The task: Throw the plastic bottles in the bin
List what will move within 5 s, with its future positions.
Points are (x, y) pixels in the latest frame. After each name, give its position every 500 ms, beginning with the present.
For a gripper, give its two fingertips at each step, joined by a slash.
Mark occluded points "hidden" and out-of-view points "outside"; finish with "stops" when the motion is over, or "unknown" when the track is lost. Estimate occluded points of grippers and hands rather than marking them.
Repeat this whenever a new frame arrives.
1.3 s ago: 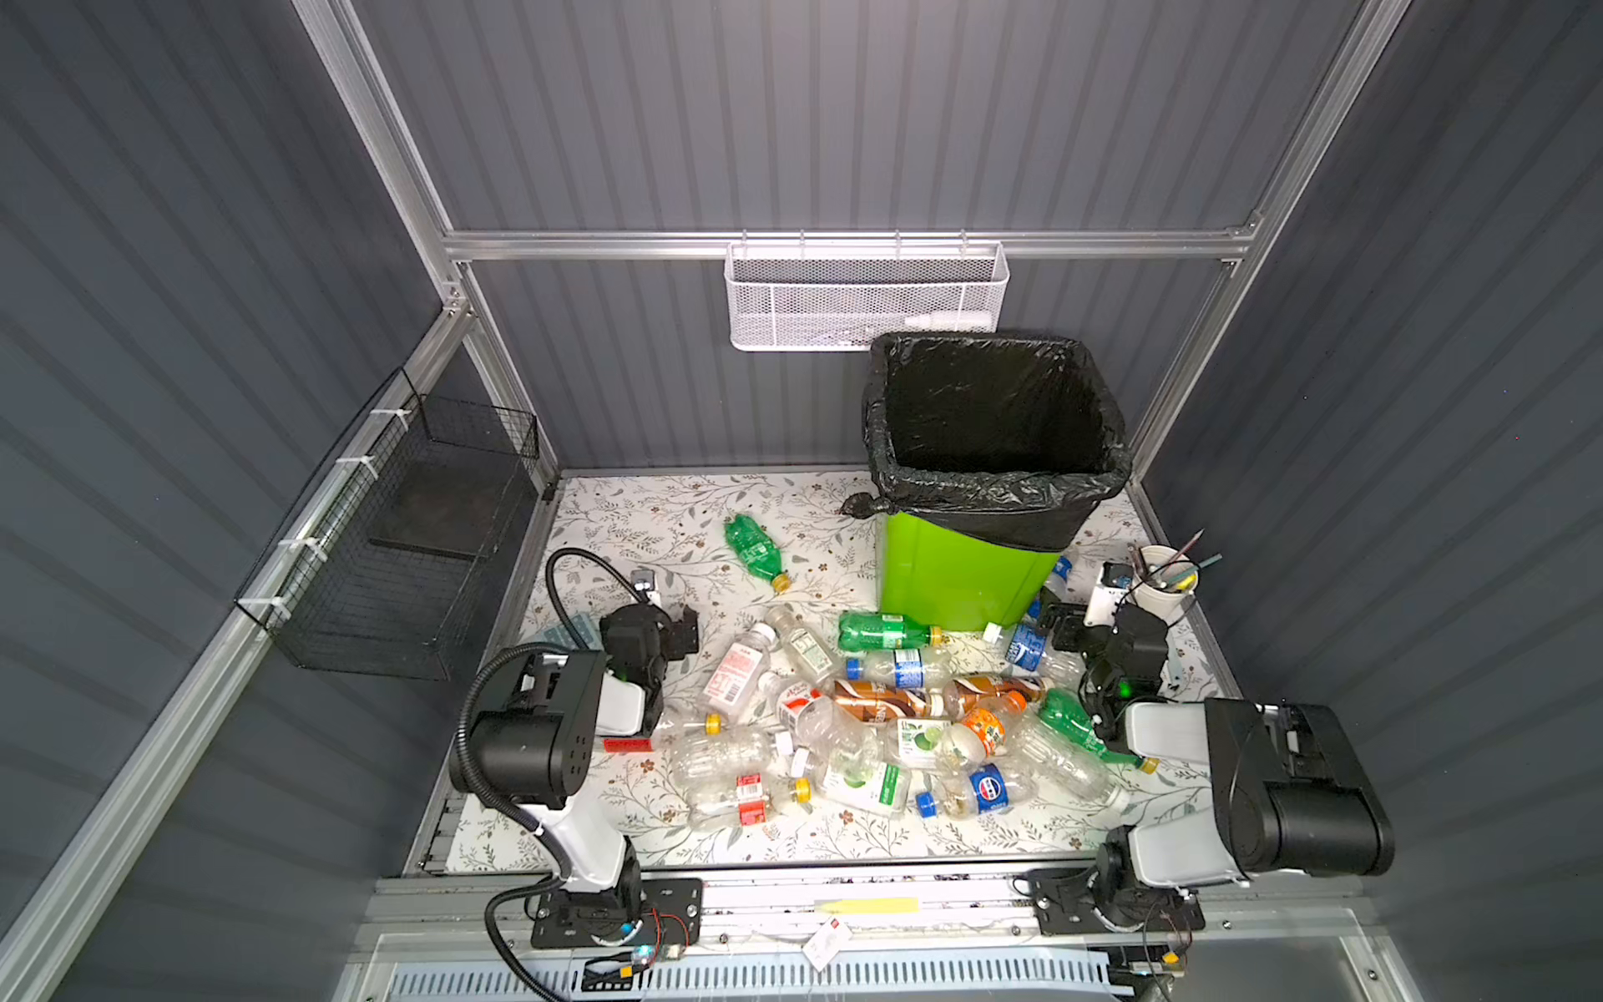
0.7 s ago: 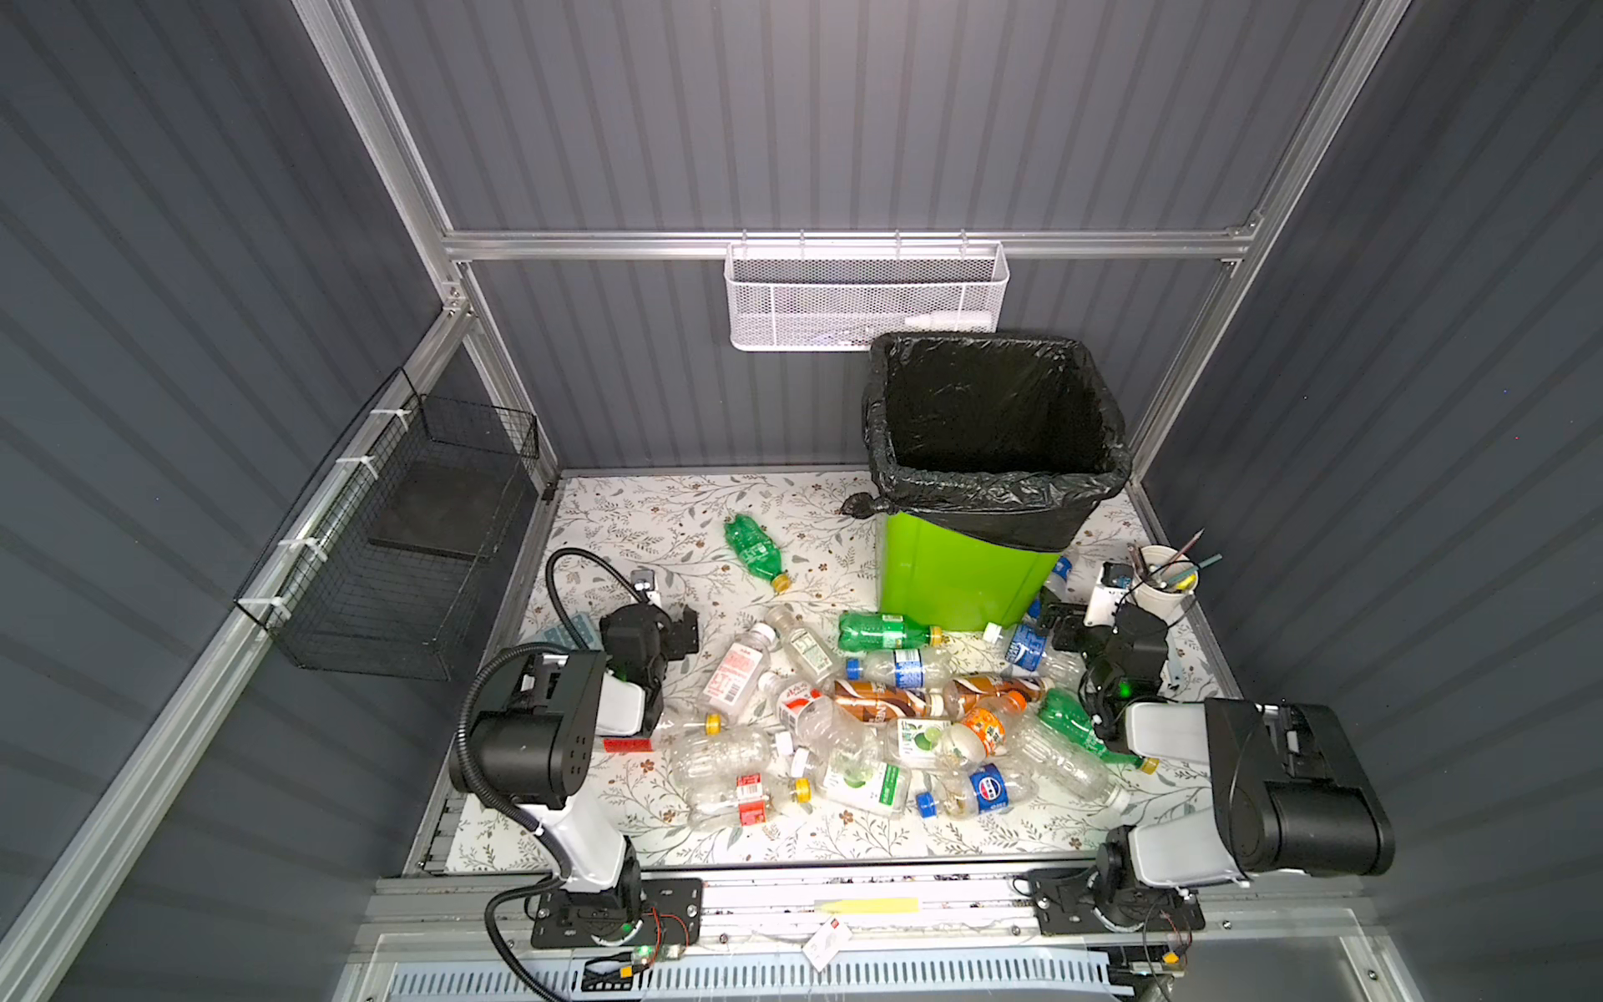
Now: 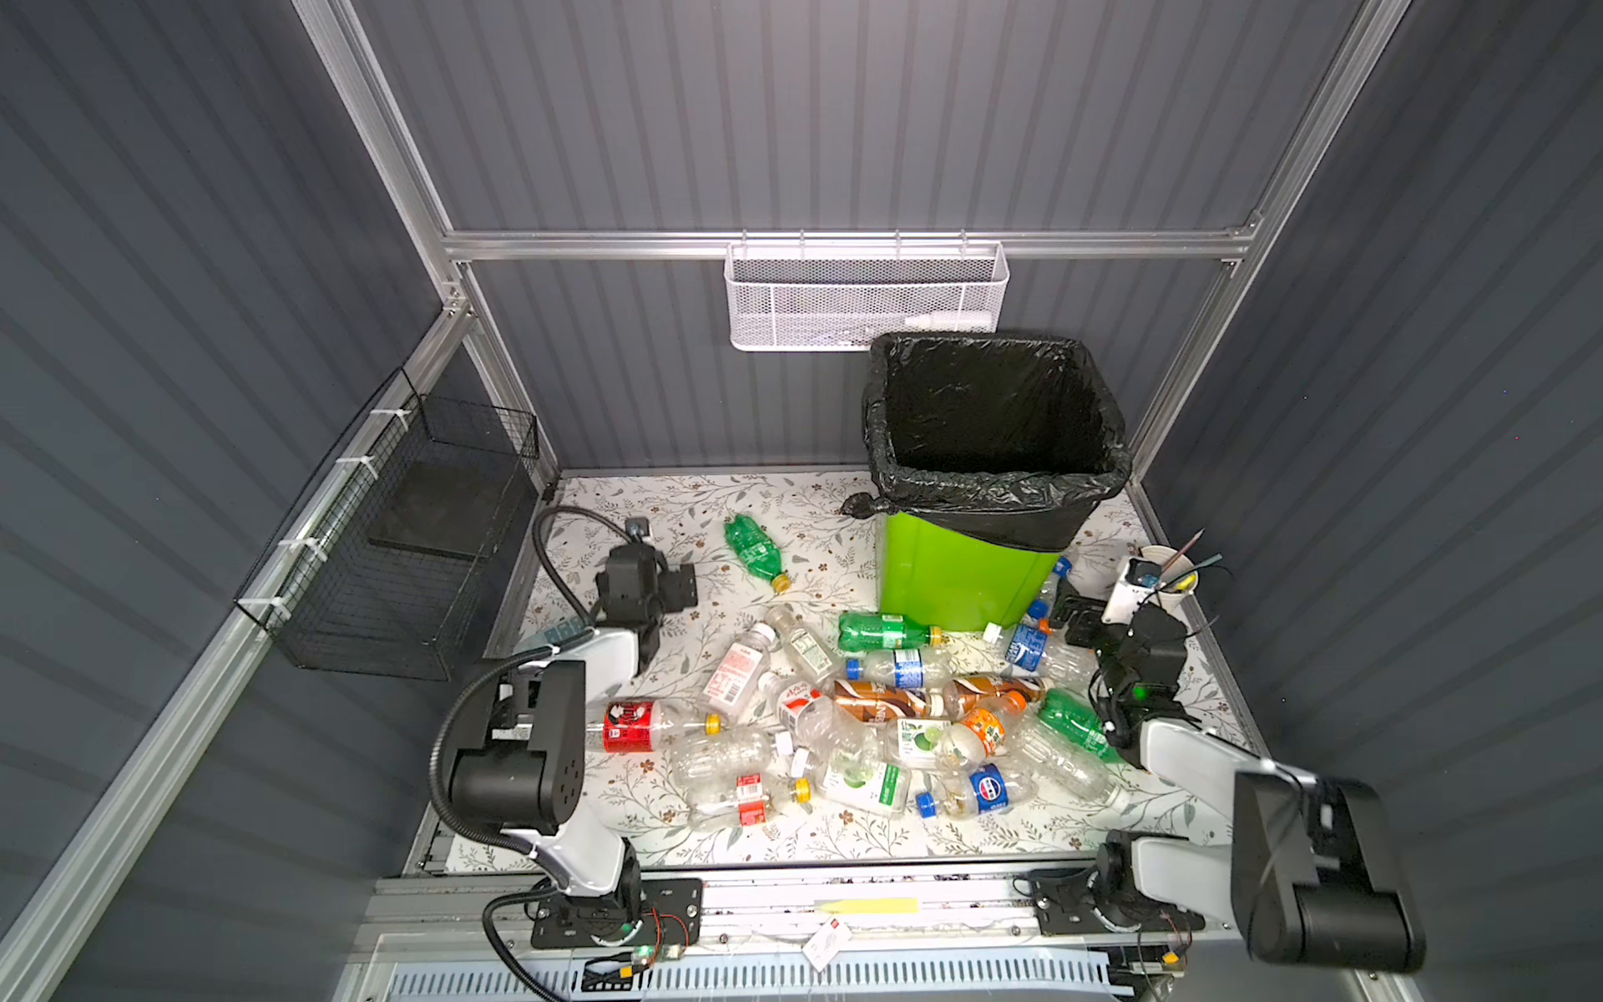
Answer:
green bottle with yellow cap: (756, 551) (757, 551) (758, 551) (759, 550) (754, 532) (733, 474) (729, 312) (959, 296) hidden hidden hidden
robot's left gripper: (624, 575)/(683, 570) (698, 515)/(754, 503) (731, 562)/(784, 550) (737, 565)/(782, 556) (750, 563)/(779, 555) (739, 487)/(772, 479) (670, 313)/(717, 309) (951, 367)/(1013, 402) (792, 320)/(882, 350) (726, 420)/(800, 423) (710, 480)/(778, 476)
robot's right gripper: (1060, 581)/(1122, 591) (1071, 599)/(1131, 622) (1083, 604)/(1145, 632) (1089, 607)/(1151, 636) (1090, 607)/(1153, 637) (1092, 606)/(1154, 636) (1094, 603)/(1157, 633) (1100, 598)/(1163, 630) (1096, 599)/(1156, 632) (1089, 564)/(1146, 596) (1070, 556)/(1112, 584)

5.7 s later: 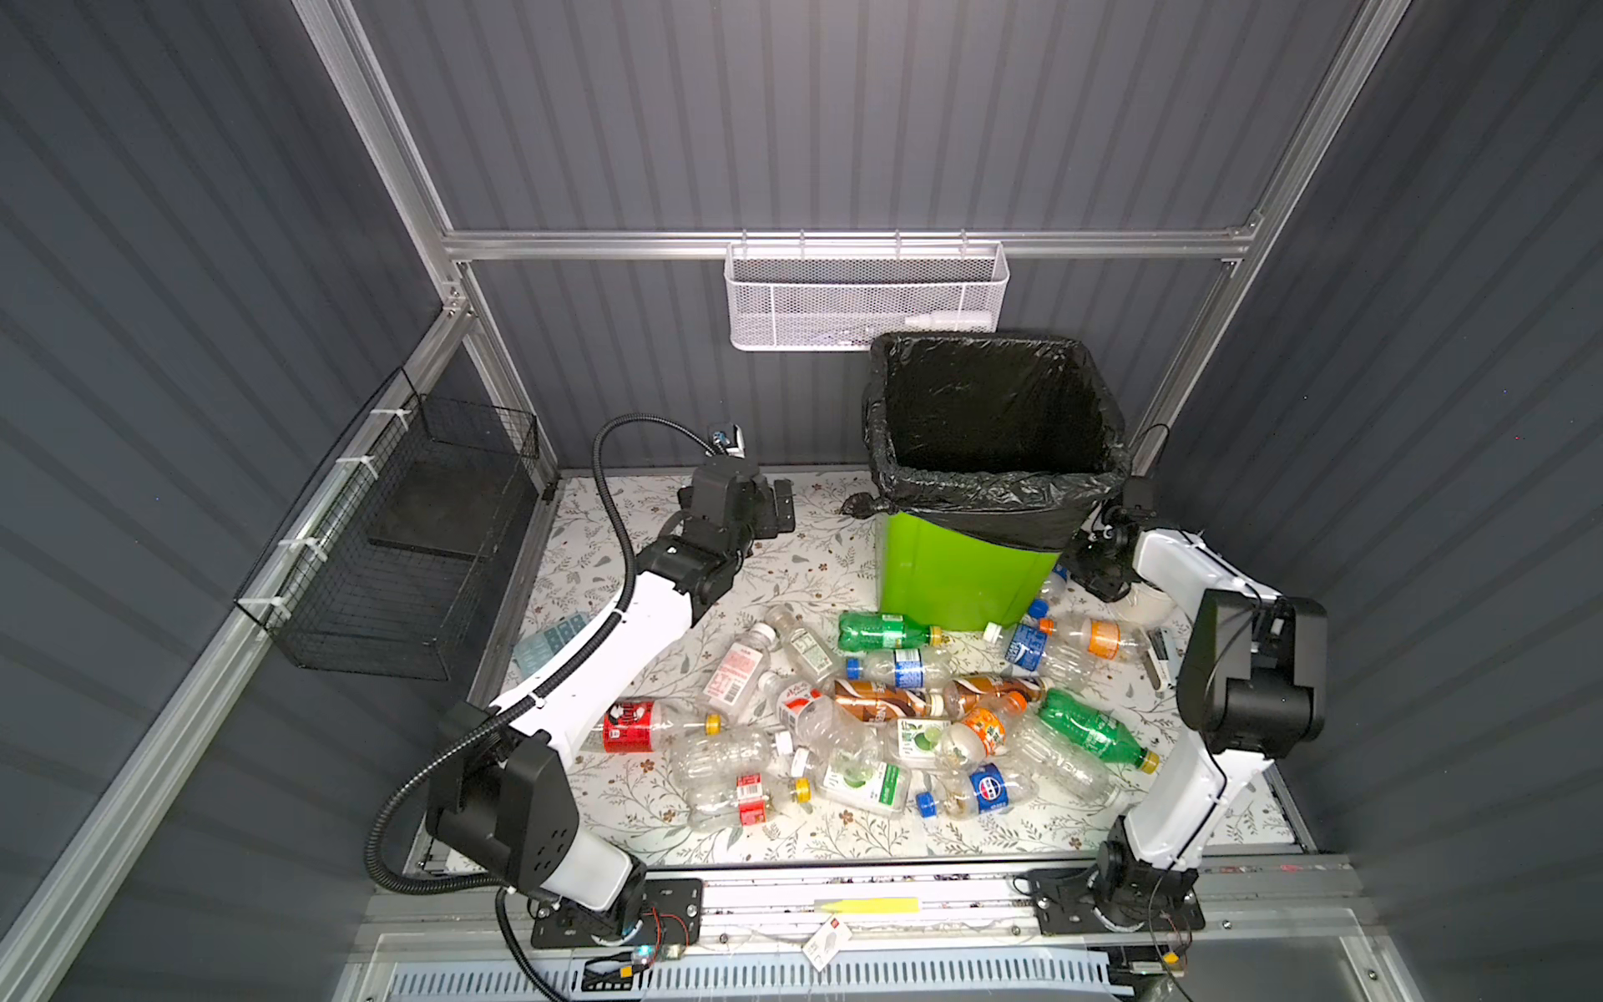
clear bottle with blue cap: (1049, 589) (1052, 585) (1064, 573) (1102, 541) hidden hidden hidden hidden hidden hidden hidden
robot's left gripper: (713, 490)/(779, 485) (711, 491)/(777, 486) (711, 495)/(776, 489) (706, 513)/(771, 505) (704, 531)/(766, 520) (704, 544)/(766, 534) (693, 547)/(757, 537) (677, 563)/(741, 550) (669, 576)/(732, 557) (636, 589)/(698, 565) (630, 601)/(692, 577)
robot's right gripper: (1046, 559)/(1082, 582) (1036, 562)/(1069, 583) (1039, 564)/(1062, 577) (1110, 492)/(1135, 506) (1254, 420)/(1289, 439) (1079, 318)/(1119, 323) (1113, 380)/(1203, 384) (1038, 498)/(1111, 494) (924, 605)/(986, 580) (793, 695)/(839, 647) (794, 745)/(833, 695)

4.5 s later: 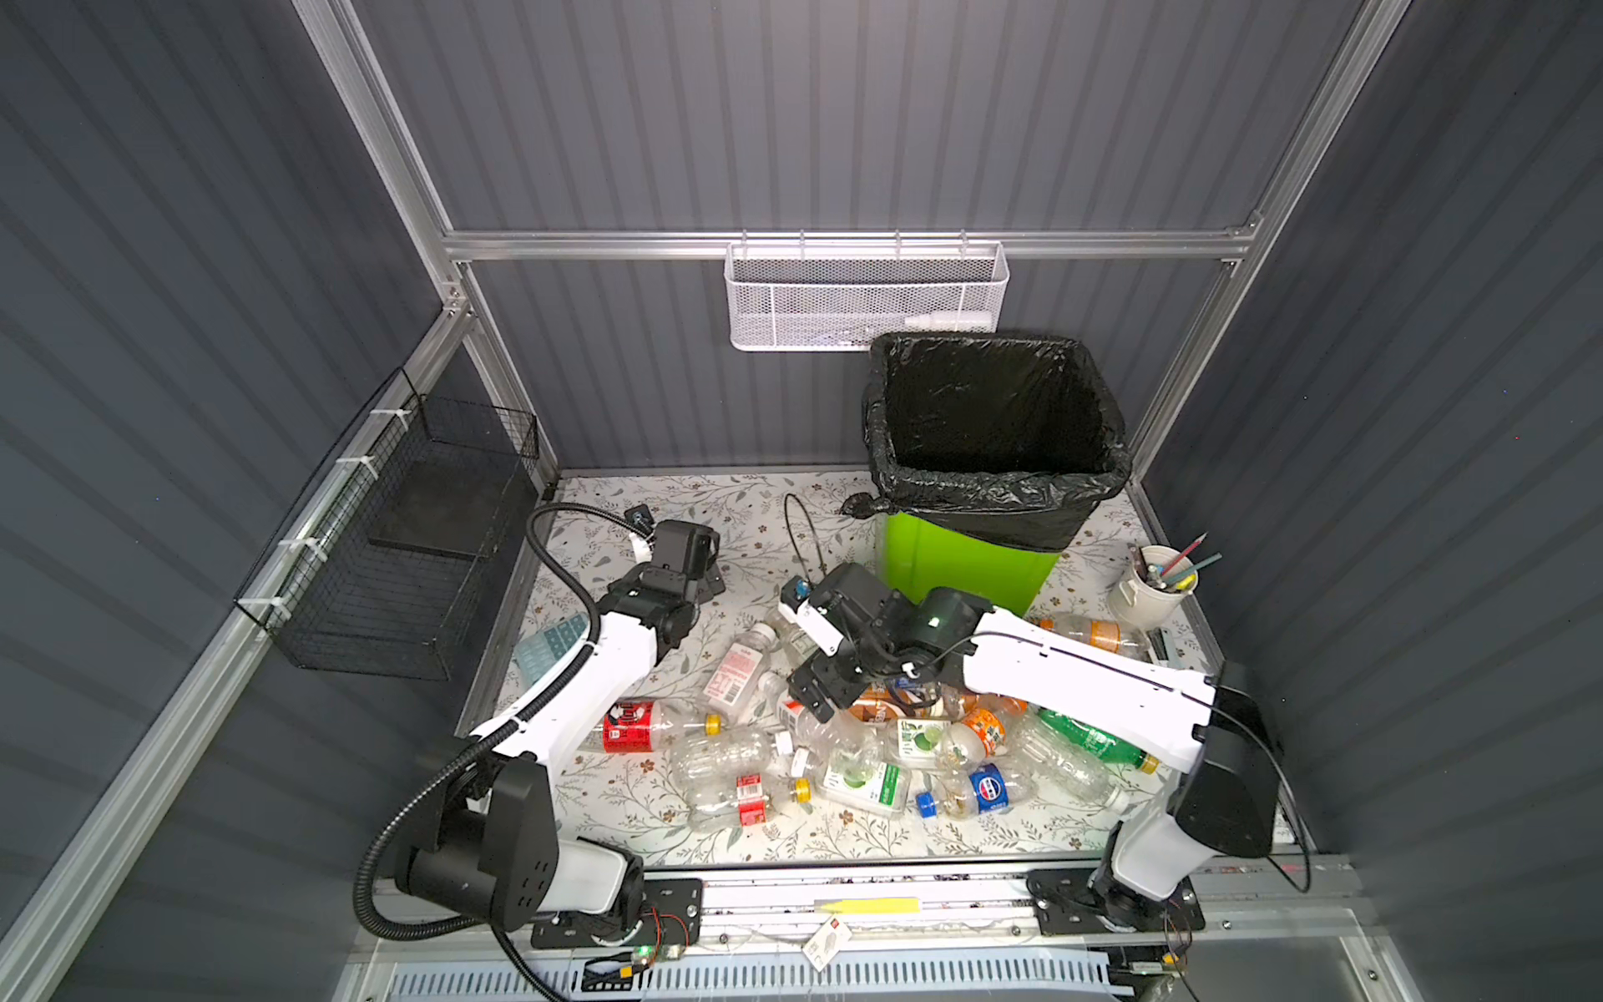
white-capped bottle with red and white label: (811, 711) (810, 713) (808, 715) (806, 716) (806, 634) (863, 512) (1024, 346) (1009, 356) hidden hidden hidden
robot's left gripper: (636, 589)/(698, 565) (630, 601)/(692, 577) (629, 605)/(691, 581) (629, 606)/(691, 582) (630, 609)/(691, 584) (632, 609)/(693, 583) (634, 613)/(694, 585) (627, 620)/(687, 590) (589, 668)/(648, 623) (595, 745)/(646, 691) (617, 759)/(660, 705)
robot's right gripper: (793, 695)/(839, 647) (794, 745)/(833, 695) (806, 759)/(841, 714) (811, 754)/(836, 722) (812, 728)/(837, 701) (840, 569)/(869, 537) (1117, 340)/(1193, 313) (988, 422)/(1058, 391) (1174, 383)/(1284, 386) (1136, 494)/(1217, 514) (1129, 505)/(1205, 527)

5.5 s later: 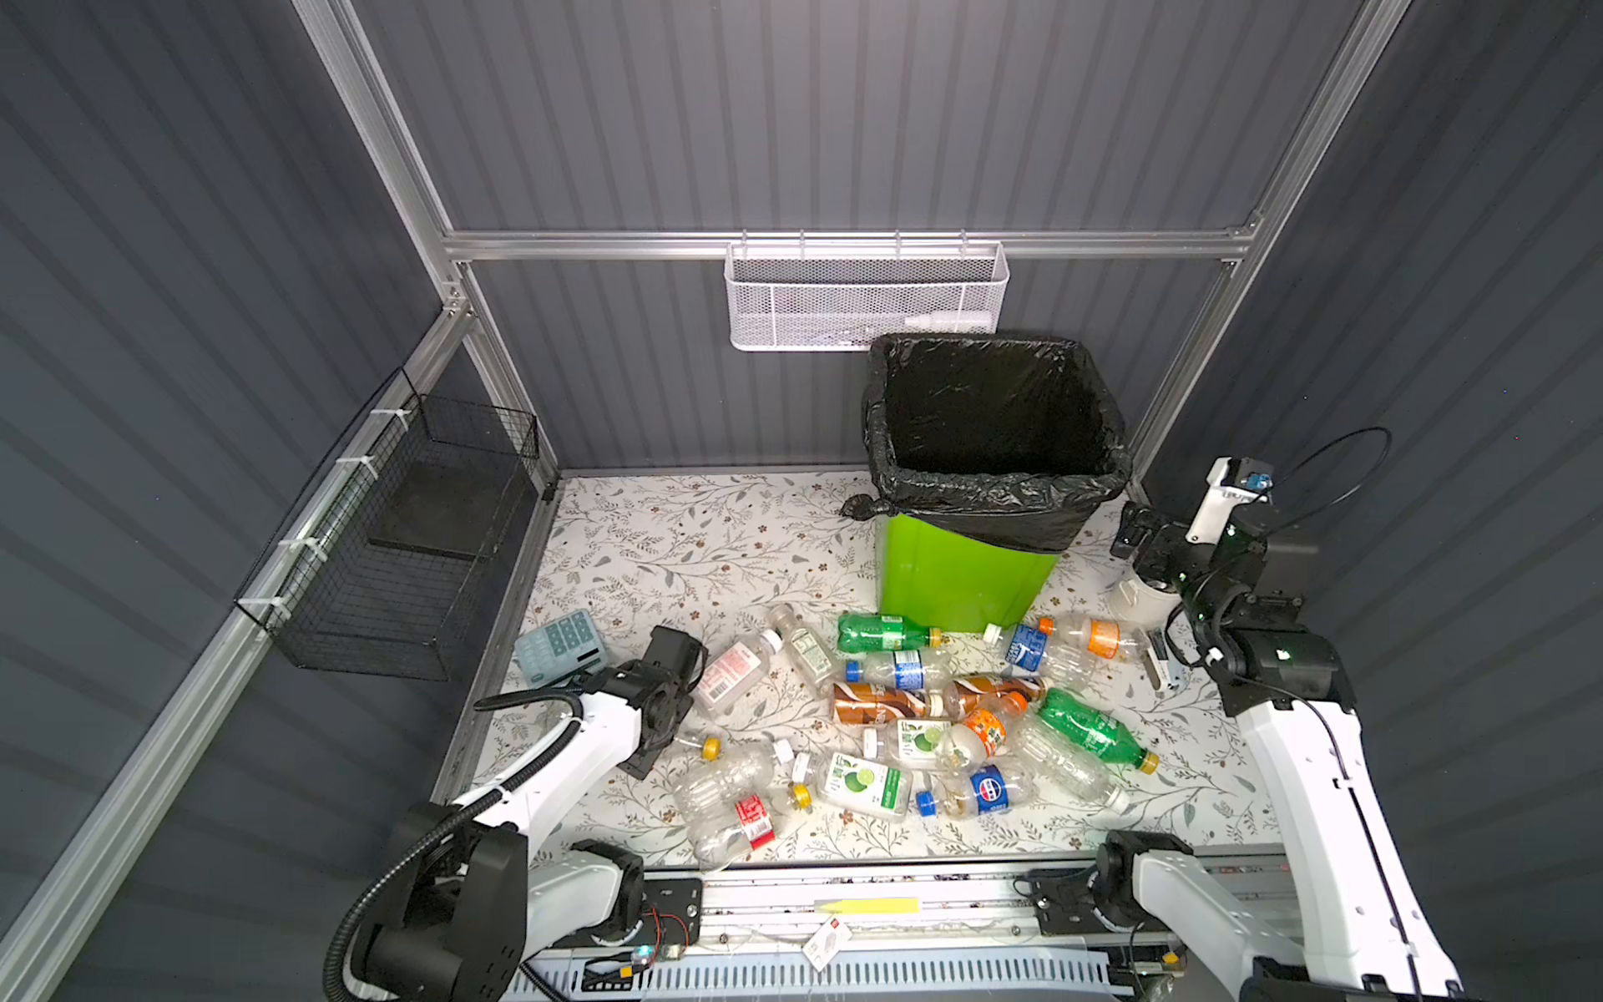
large red-label bottle with yellow cap: (629, 726) (614, 651) (579, 318) (1012, 343) hidden hidden hidden hidden hidden hidden hidden
robot's left gripper: (633, 755)/(662, 710) (618, 676)/(644, 636) (611, 363)/(651, 341) (932, 331)/(1002, 350) (740, 349)/(831, 356) (637, 499)/(708, 480) (641, 530)/(705, 506) (644, 535)/(708, 511) (648, 541)/(711, 517) stops
robot's right gripper: (1127, 506)/(1203, 528) (1127, 508)/(1203, 530) (1140, 503)/(1217, 527) (1147, 507)/(1224, 533) (1138, 518)/(1214, 543) (1072, 539)/(1145, 538) (972, 663)/(1018, 607) (983, 763)/(990, 687) (986, 774)/(986, 703) (982, 766)/(983, 695) (976, 758)/(980, 690)

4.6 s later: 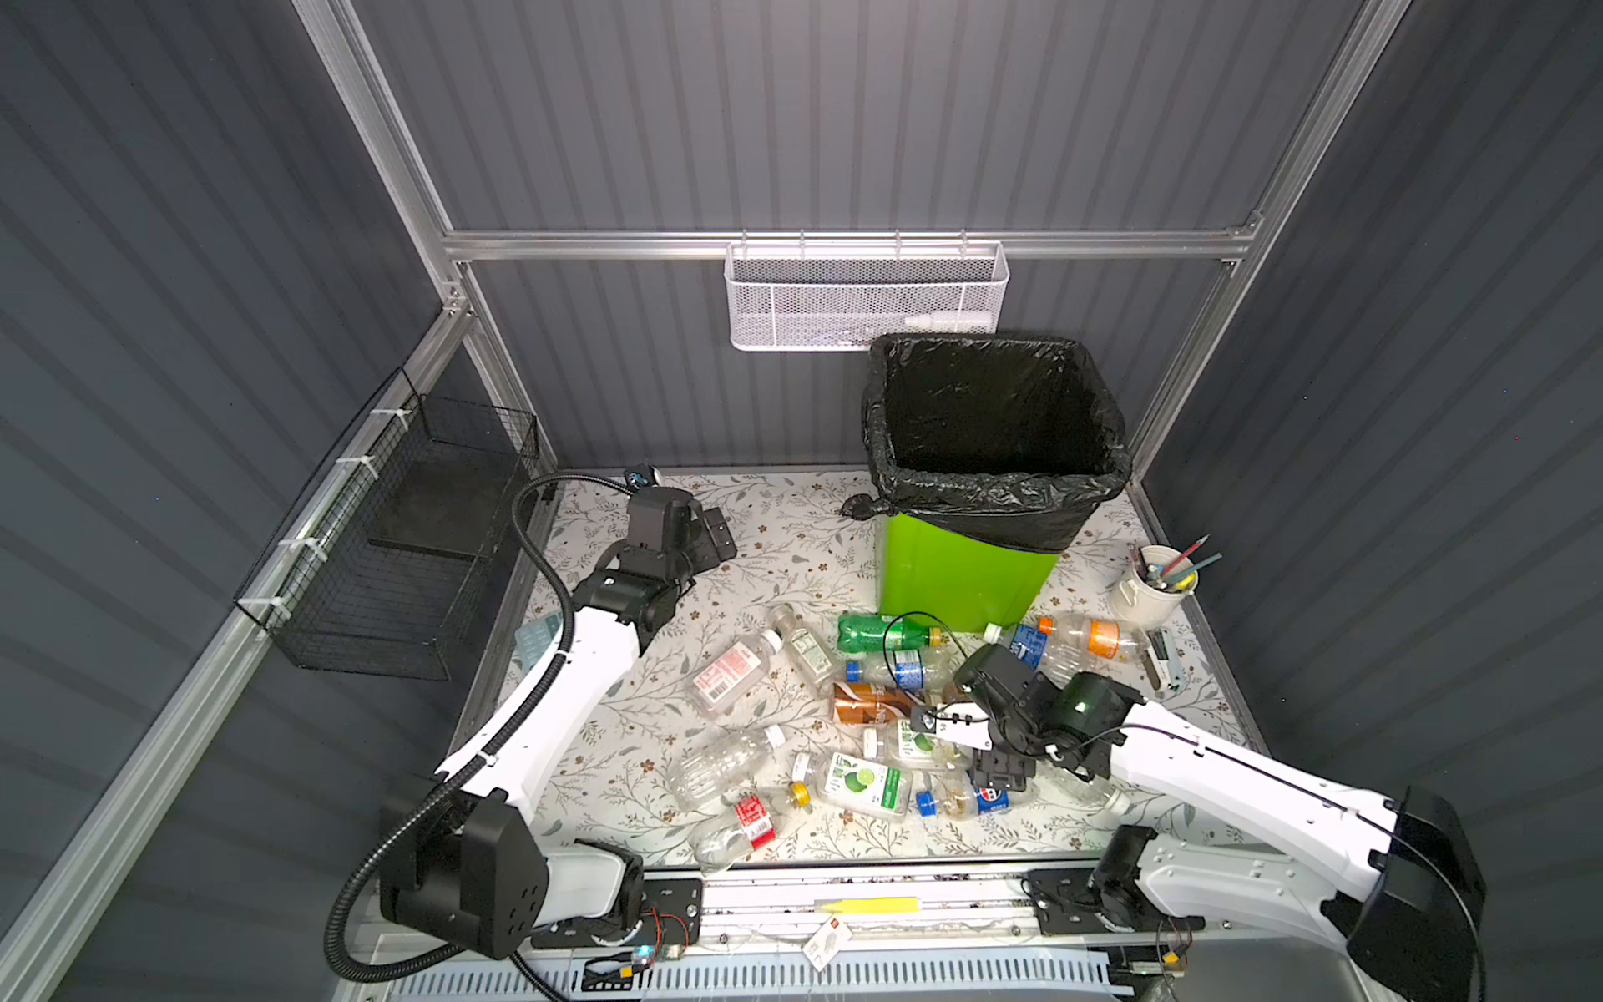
clear bottle with orange label: (984, 726) hidden hidden hidden hidden hidden (982, 519) (1144, 378) (989, 436) hidden hidden
robot's left gripper: (654, 544)/(717, 522) (653, 549)/(715, 526) (653, 551)/(715, 529) (651, 555)/(713, 533) (649, 558)/(711, 536) (648, 562)/(709, 538) (647, 568)/(708, 545) (642, 589)/(705, 570) (652, 605)/(716, 596) (703, 626)/(760, 648) (714, 647)/(766, 672)
robot's right gripper: (979, 764)/(981, 693) (974, 754)/(979, 687) (966, 746)/(971, 683) (960, 748)/(960, 688) (956, 741)/(956, 690) (951, 720)/(952, 681) (970, 532)/(1001, 495) (1108, 323)/(1185, 294) (990, 390)/(1066, 371) (1127, 407)/(1221, 412) (1157, 458)/(1247, 476)

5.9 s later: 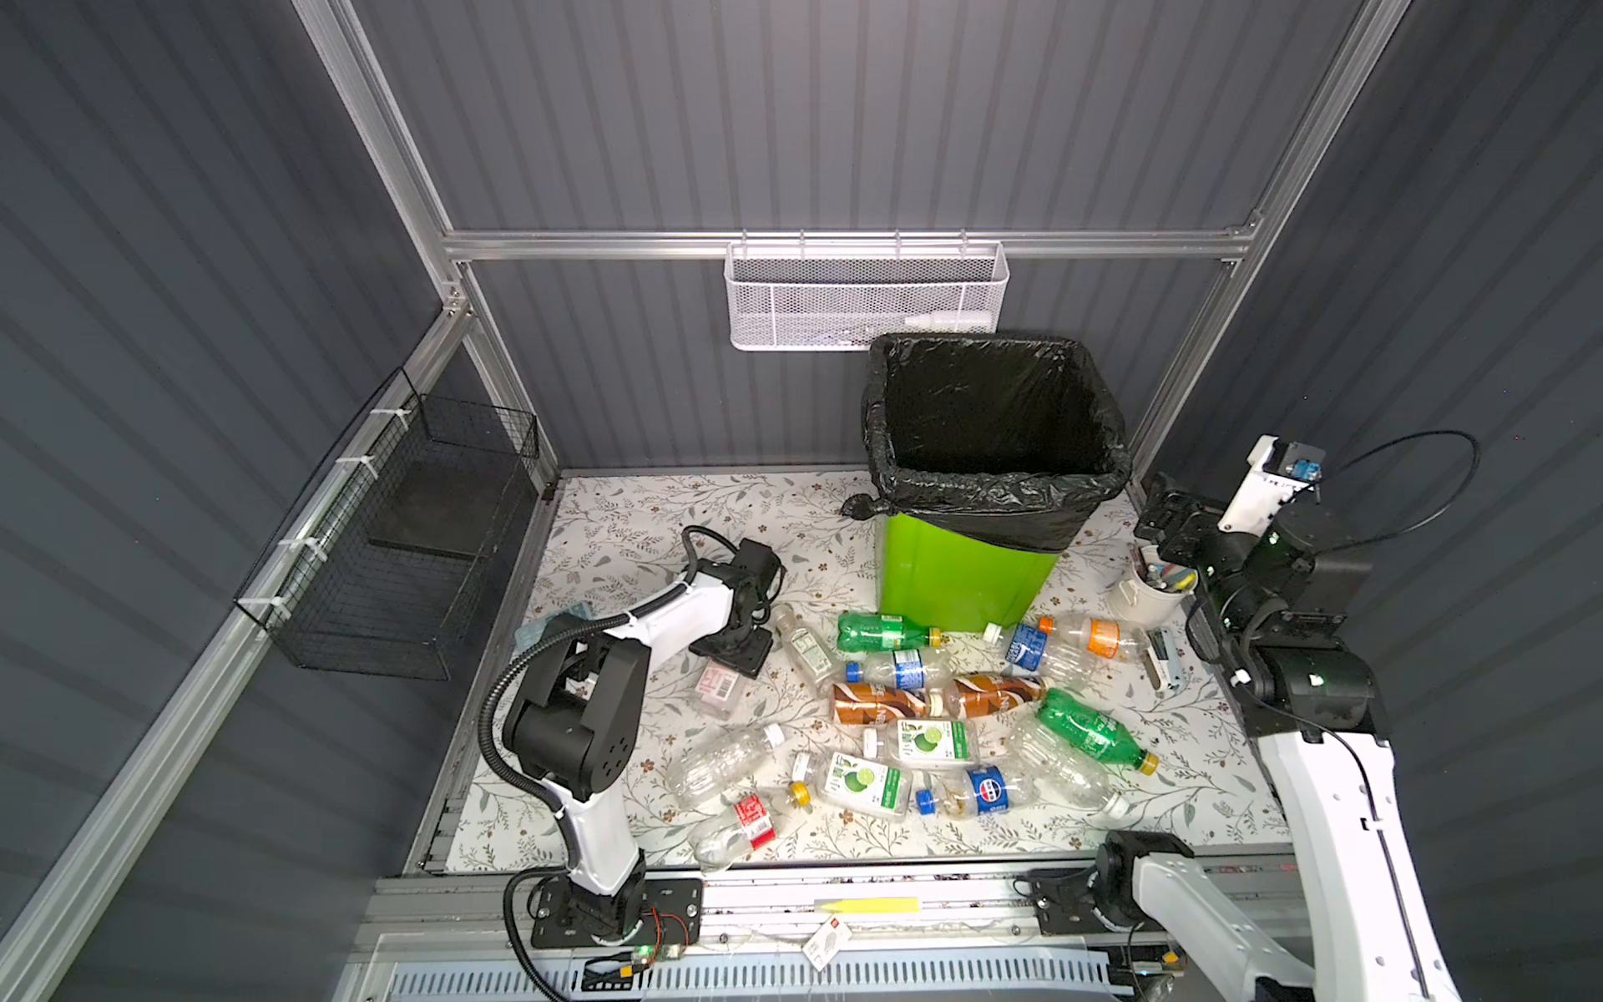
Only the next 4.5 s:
clear bottle with pink label: (724, 674) (696, 446) (789, 235) hidden hidden hidden hidden hidden hidden hidden
robot's left gripper: (714, 652)/(749, 668) (669, 460)/(715, 464) (770, 226)/(820, 231) (840, 359)/(911, 386) (696, 394)/(775, 395) (620, 510)/(687, 492) (604, 558)/(665, 534) (608, 563)/(668, 538) (611, 580)/(671, 556) (610, 589)/(670, 565)
robot's right gripper: (1156, 477)/(1240, 498) (1170, 478)/(1255, 502) (1190, 491)/(1275, 520) (1174, 497)/(1257, 518) (1120, 505)/(1198, 506) (907, 582)/(964, 534) (744, 775)/(749, 699) (748, 839)/(735, 775) (746, 872)/(728, 810) (749, 859)/(734, 809)

